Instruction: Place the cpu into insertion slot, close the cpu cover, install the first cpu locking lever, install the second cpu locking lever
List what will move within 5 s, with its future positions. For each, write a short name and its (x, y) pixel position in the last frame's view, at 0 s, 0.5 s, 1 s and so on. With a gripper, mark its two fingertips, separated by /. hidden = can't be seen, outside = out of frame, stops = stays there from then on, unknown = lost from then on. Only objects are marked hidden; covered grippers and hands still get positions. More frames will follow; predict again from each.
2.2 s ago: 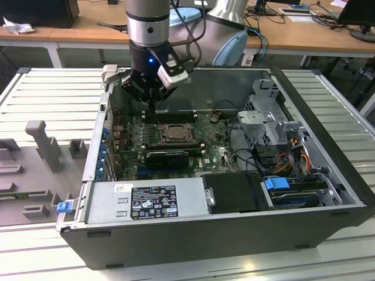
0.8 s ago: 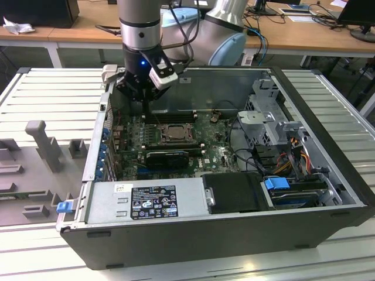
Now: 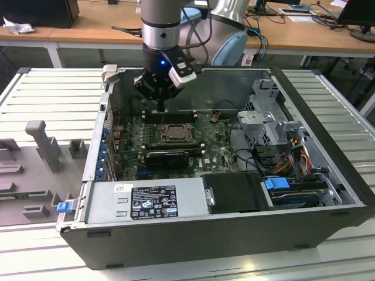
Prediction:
metal CPU locking lever: (162, 118) (173, 119) (173, 119) (173, 119) (173, 119) (174, 120) (174, 121) stops
gripper: (161, 111)/(161, 111) (171, 112)/(171, 112) (172, 111)/(172, 111) (174, 115)/(173, 115) (177, 116)/(177, 116) (179, 117)/(179, 117) (181, 119)/(181, 119) (181, 120)/(181, 120) stops

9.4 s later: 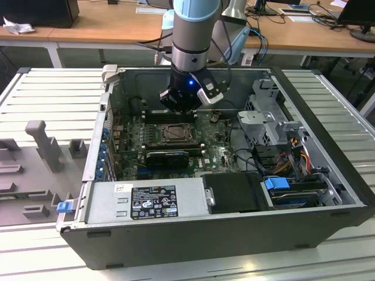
gripper: (182, 120)/(182, 120) (182, 116)/(182, 116) (183, 114)/(182, 114) (183, 116)/(183, 116) (183, 120)/(183, 120) (184, 118)/(183, 118) (185, 125)/(185, 125) (183, 133)/(183, 133) (181, 133)/(180, 133) (175, 136)/(175, 136) (172, 139)/(172, 139)

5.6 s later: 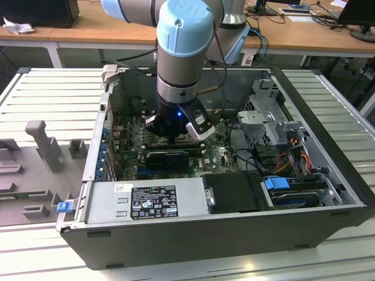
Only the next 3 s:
gripper: (171, 143)/(170, 143) (168, 144)/(167, 144) (163, 144)/(163, 144) (160, 145)/(160, 145) (159, 145)/(159, 145) (159, 144)/(159, 144) (159, 141)/(159, 141)

